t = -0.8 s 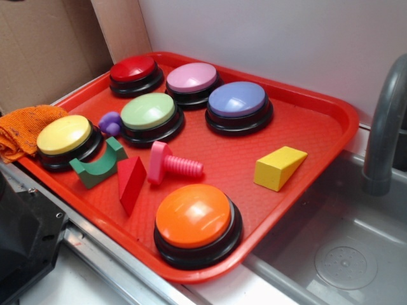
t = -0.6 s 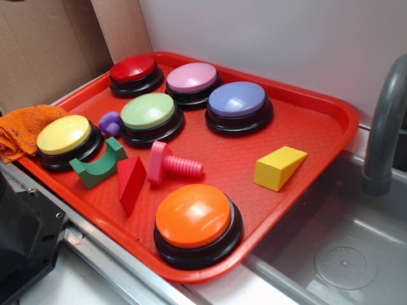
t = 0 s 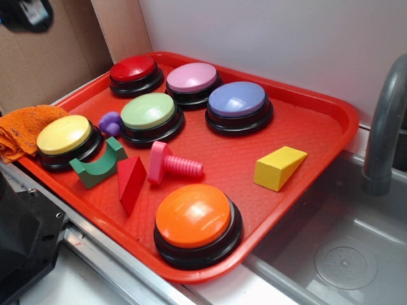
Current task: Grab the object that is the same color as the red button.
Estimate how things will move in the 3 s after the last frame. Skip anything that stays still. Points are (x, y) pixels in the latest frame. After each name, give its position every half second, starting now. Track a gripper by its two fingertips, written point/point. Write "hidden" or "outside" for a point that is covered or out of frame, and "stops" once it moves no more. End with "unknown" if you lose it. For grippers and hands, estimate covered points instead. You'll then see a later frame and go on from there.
robot's right gripper: (3, 27)/(41, 29) (32, 86)/(81, 86) (67, 125)/(121, 124) (95, 153)/(146, 151) (110, 177)/(157, 178) (122, 189)/(155, 191) (122, 174)/(148, 176)

